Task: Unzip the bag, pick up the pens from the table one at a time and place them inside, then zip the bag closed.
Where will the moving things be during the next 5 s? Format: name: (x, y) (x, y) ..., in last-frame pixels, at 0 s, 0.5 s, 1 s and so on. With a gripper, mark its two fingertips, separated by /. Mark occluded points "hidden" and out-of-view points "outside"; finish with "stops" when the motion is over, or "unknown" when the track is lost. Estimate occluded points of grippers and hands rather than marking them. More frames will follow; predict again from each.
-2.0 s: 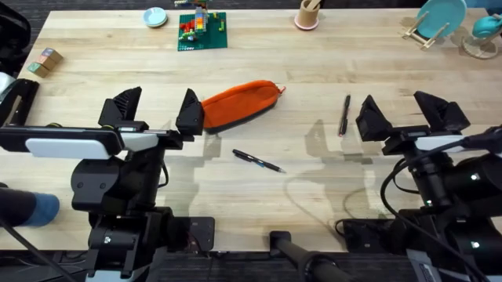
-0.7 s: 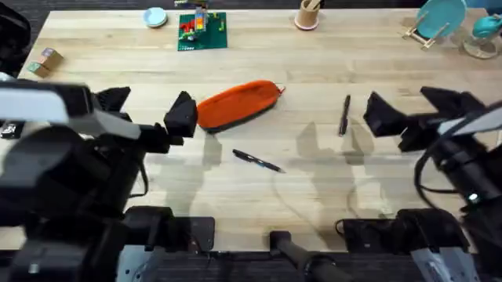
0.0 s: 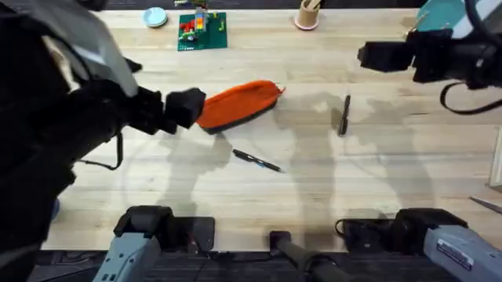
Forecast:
robot's left gripper: (143, 66)/(192, 85) (176, 78)/(212, 103) (154, 75)/(192, 98) (152, 70)/(191, 97) (176, 83)/(202, 112) (185, 94)/(205, 117) (196, 97)/(213, 120) (206, 96)/(221, 122) (210, 105)/(215, 114) (212, 109)/(212, 109) (212, 109)/(212, 109)
robot's right gripper: (363, 51)/(402, 49) (359, 50)/(396, 47) (359, 49)/(396, 47) (359, 49)/(396, 47) (359, 49)/(396, 46) (360, 45)/(397, 43) (360, 45)/(397, 43) (360, 45)/(397, 43) (360, 45)/(397, 43) (357, 43)/(393, 40) (333, 57)/(356, 41)

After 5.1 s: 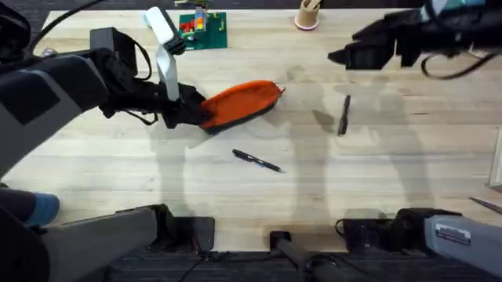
robot's right gripper: (332, 52)/(354, 35) (329, 25)/(344, 2) (326, 27)/outside (313, 41)/(317, 3) (304, 59)/(304, 28) (299, 74)/(298, 49) (291, 86)/(288, 63) (283, 96)/(280, 73) (277, 98)/(273, 84) (276, 93)/(276, 93) (280, 93)/(280, 93)

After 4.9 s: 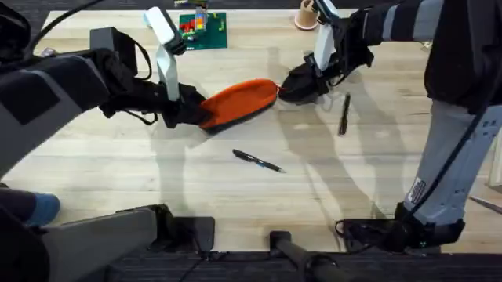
robot's right gripper: (280, 93)/(280, 93) (280, 88)/(280, 88) (278, 73)/(278, 73) (274, 70)/(274, 70) (272, 70)/(272, 70) (264, 65)/(264, 65) (251, 65)/(251, 65) (235, 72)/(235, 72) (216, 84)/(216, 84) (207, 91)/(207, 91) (218, 101)/(198, 67)

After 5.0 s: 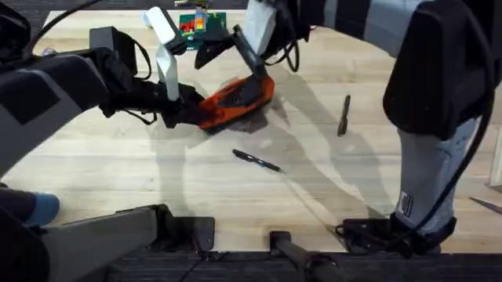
robot's left gripper: (211, 109)/(211, 109) (211, 109)/(211, 109) (211, 109)/(211, 109) (204, 100)/(216, 120) (187, 89)/(206, 115) (139, 67)/(179, 90) (130, 76)/(179, 100) stops
robot's right gripper: (218, 101)/(198, 67) (233, 77)/(219, 43) (234, 77)/(220, 45) (232, 63)/(228, 37) (233, 58)/(232, 33) (234, 37)/(238, 10) (239, 43)/(244, 19) (243, 48)/(247, 28) (246, 39)/(246, 39) (251, 44)/(251, 44) (252, 47)/(252, 47)

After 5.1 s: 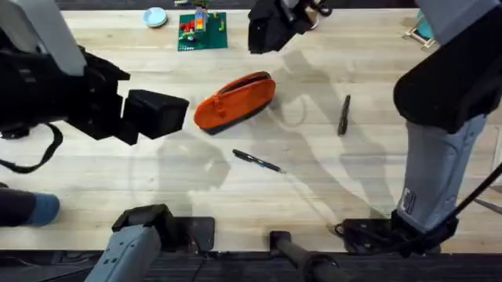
robot's right gripper: (251, 51)/(251, 50) (244, 65)/(244, 65) (242, 69)/(242, 69) (242, 67)/(242, 67) (242, 76)/(242, 76) (242, 83)/(242, 83) (243, 91)/(242, 90) (248, 102)/(240, 85) (249, 107)/(237, 81) (247, 102)/(238, 75) (251, 83)/(246, 52)

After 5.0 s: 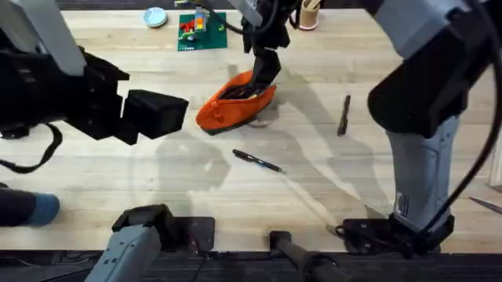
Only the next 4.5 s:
robot's right gripper: (251, 83)/(246, 52) (278, 39)/(291, 24) (303, 40)/(334, 36) (316, 37)/(354, 34) (361, 20)/(409, 21) (394, 59)/(442, 69) (365, 62)/(405, 73) (350, 61)/(385, 74) (342, 75)/(375, 88) (338, 84)/(369, 99)

